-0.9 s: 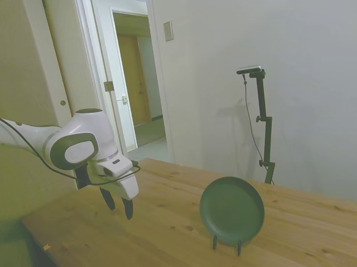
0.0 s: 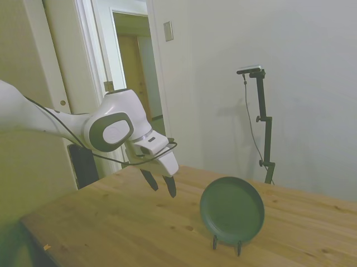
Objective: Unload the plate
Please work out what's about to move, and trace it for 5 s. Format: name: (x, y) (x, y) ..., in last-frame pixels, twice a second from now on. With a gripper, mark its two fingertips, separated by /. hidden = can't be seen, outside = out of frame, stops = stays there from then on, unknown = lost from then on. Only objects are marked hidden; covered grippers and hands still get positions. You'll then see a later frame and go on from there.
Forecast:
green plate: (232, 211) (232, 211) (232, 211) (232, 211) (232, 210) (232, 207) (232, 205) (232, 202) (228, 191) (202, 158) (193, 164)
gripper: (173, 195)/(157, 188) (190, 197)/(174, 193) (207, 194)/(191, 189) (216, 190)/(198, 184) (213, 190)/(196, 185) (212, 192)/(197, 187) (207, 191)/(201, 189) (205, 189)/(203, 188) (202, 176)/(202, 176) (179, 147)/(179, 147) (170, 147)/(170, 147)

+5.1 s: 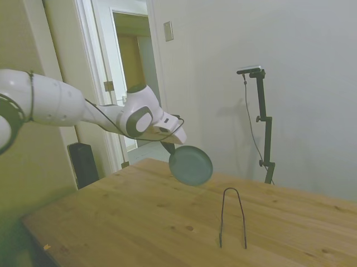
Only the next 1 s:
green plate: (191, 166) (201, 181) (202, 187)
gripper: (172, 152)/(172, 152) (183, 169)/(183, 169) (184, 180)/(184, 180)

